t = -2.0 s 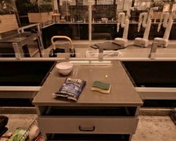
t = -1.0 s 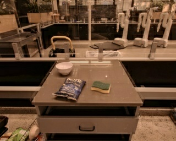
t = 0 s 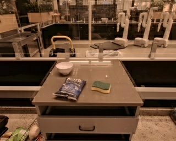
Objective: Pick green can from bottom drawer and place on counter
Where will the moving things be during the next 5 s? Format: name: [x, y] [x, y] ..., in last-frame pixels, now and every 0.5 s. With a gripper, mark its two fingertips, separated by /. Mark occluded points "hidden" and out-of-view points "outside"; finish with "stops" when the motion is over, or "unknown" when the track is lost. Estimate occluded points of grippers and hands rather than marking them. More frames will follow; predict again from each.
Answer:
green soda can: hidden hidden hidden hidden hidden [147, 133] [147, 133] [153, 119] [162, 103] [163, 87] [157, 75]
robot gripper: outside outside outside outside outside [141, 133]/[150, 126] [142, 133]/[150, 126] [147, 117]/[156, 113] [156, 99]/[164, 96] [156, 82]/[164, 80] [150, 71]/[157, 69]

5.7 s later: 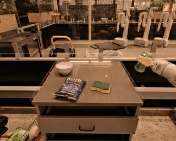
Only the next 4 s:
green soda can: [144, 62] [129, 60] [119, 63] [118, 68] [117, 70] [117, 70] stops
robot gripper: [137, 58]/[144, 56] [123, 57]/[130, 55] [111, 61]/[119, 57] [112, 66]/[119, 63] [112, 68]/[118, 66] [110, 69]/[119, 65] [109, 69]/[119, 65] [115, 70]/[129, 66] [133, 69]/[142, 66]

